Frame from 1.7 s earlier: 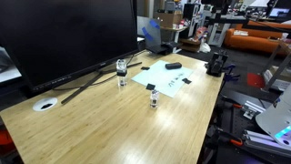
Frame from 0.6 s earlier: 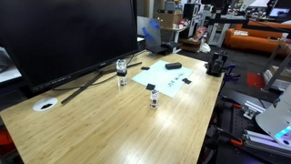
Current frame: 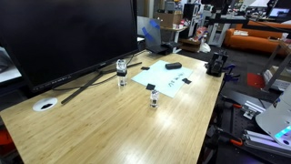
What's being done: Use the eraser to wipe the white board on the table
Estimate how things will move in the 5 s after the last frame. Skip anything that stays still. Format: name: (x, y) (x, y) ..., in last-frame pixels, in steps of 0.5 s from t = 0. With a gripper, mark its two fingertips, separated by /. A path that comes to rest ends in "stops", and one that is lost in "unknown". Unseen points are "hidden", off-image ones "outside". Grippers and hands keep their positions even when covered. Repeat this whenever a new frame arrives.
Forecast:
gripper: (223, 14)/(218, 18) (223, 14)/(218, 18) (223, 14)/(218, 18) (223, 14)/(218, 18) (222, 16)/(217, 20) (214, 25)/(209, 29) (213, 25)/(209, 29) (201, 26)/(201, 32) (199, 27)/(200, 33) (193, 31)/(194, 37) (185, 42)/(185, 49)

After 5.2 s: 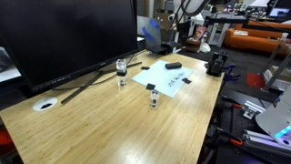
gripper: (183, 44)/(184, 50) (183, 45)/(184, 51) (179, 54)/(181, 60) (178, 57)/(181, 62) (177, 57)/(180, 62) (172, 60)/(175, 66) (173, 62)/(176, 67) (172, 65)/(175, 70) (172, 65)/(174, 68) (173, 65)/(174, 68) (176, 67)/(174, 69)

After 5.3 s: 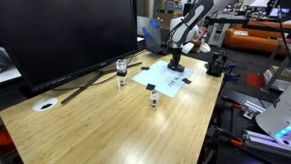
black eraser: (176, 68) (179, 70) (180, 71) (175, 72) (172, 74) (170, 76) (168, 79) (167, 82) (168, 84) (170, 84) (172, 82)
gripper: (177, 67)/(174, 70) (179, 69)/(176, 72) (181, 70)/(178, 73) (174, 72)/(172, 75) (172, 73)/(170, 76) (169, 75)/(168, 79) (167, 78)/(167, 82) (165, 81)/(166, 85) (164, 83)/(167, 87) (167, 83)/(169, 88) (172, 81)/(172, 85)

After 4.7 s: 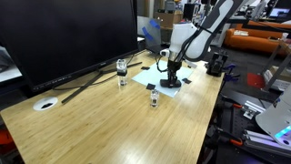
black eraser: (170, 83) (173, 81) (176, 78) (177, 77) (173, 79) (169, 81) (167, 83) (169, 84) (171, 85) stops
gripper: (168, 83)/(170, 87) (175, 79)/(174, 82) (178, 76)/(176, 79) (178, 76)/(176, 78) (170, 78)/(170, 82) (165, 81)/(166, 85) (165, 82)/(167, 86) (166, 83)/(169, 88) (169, 85)/(172, 89) (169, 85)/(172, 90) (169, 85)/(174, 92)

